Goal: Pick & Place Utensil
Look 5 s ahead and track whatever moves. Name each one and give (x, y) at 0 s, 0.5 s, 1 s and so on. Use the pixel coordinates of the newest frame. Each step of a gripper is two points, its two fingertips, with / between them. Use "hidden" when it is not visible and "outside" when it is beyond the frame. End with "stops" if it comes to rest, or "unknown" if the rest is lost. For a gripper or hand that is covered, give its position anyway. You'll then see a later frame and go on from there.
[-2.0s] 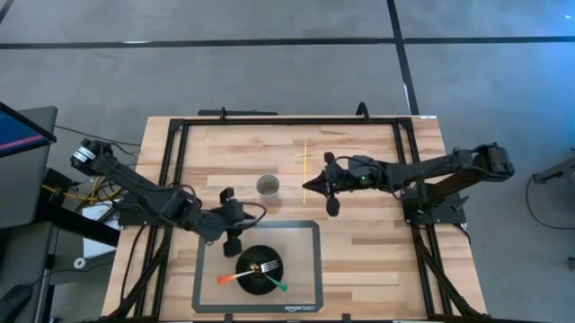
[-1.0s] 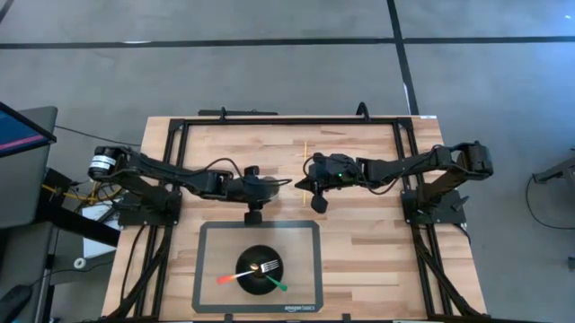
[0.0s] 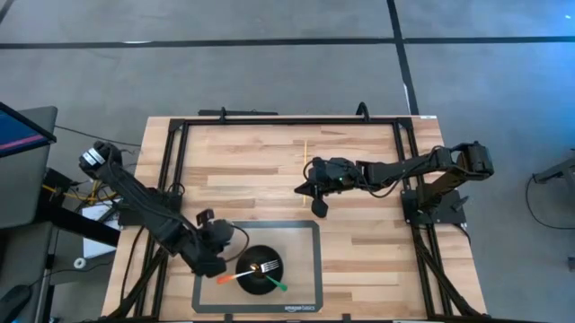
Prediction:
yellow straw: (305, 172) (305, 172) (304, 173) (302, 174) (297, 171) (277, 172) (295, 176) (292, 182) (274, 190) (282, 187) (269, 193)
robot's left gripper: (230, 241)/(230, 242) (230, 240)/(231, 244) (230, 229)/(231, 235) (232, 215)/(234, 221) (232, 217)/(234, 223) (233, 218)/(235, 223) (238, 210)/(240, 216) (268, 201)/(271, 207) (275, 193)/(277, 199) (283, 189)/(285, 195) (281, 191)/(283, 197)
robot's right gripper: (294, 191)/(294, 191) (294, 189)/(294, 189) (299, 182)/(301, 177) (298, 172)/(301, 169) (295, 174)/(296, 174) (281, 176)/(281, 176) (305, 175)/(305, 175) (287, 193)/(287, 193) (282, 198)/(282, 198) stops

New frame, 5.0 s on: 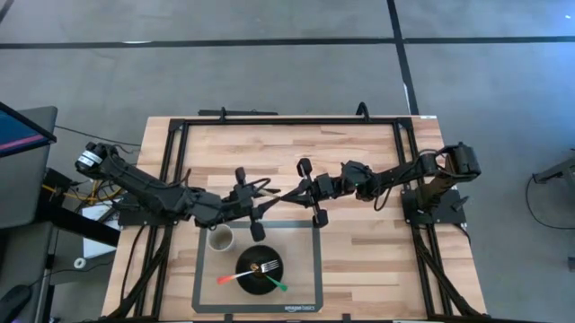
yellow straw: (269, 193) (258, 206) (243, 219) (224, 232) (213, 239) (216, 236) (219, 234) (238, 232) stops
robot's left gripper: (281, 191)/(283, 197) (282, 199)/(282, 199) (250, 220)/(250, 220) (214, 231)/(214, 231) (213, 227)/(213, 227) (211, 223)/(211, 223) (218, 216)/(219, 220) (229, 213)/(229, 223) (221, 187)/(223, 195) (221, 173)/(222, 173) (208, 183)/(208, 183)
robot's right gripper: (282, 198)/(282, 198) (281, 202)/(280, 198) (282, 205)/(279, 197) (281, 204)/(279, 196) (281, 205)/(279, 197) (281, 205)/(279, 197) (281, 201)/(279, 193) (283, 199)/(281, 191) (324, 176)/(324, 169) (347, 171)/(347, 171) (356, 170)/(356, 170)

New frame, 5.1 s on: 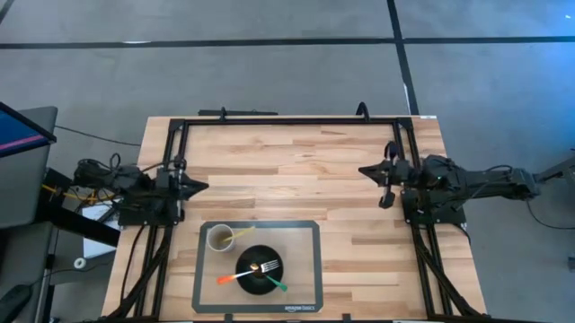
robot's left gripper: (209, 185)/(209, 185) (222, 193)/(222, 194) (222, 186)/(222, 187) stops
robot's right gripper: (358, 170)/(358, 170) (371, 168)/(371, 168) (363, 179)/(363, 179) (359, 184)/(359, 184) stops

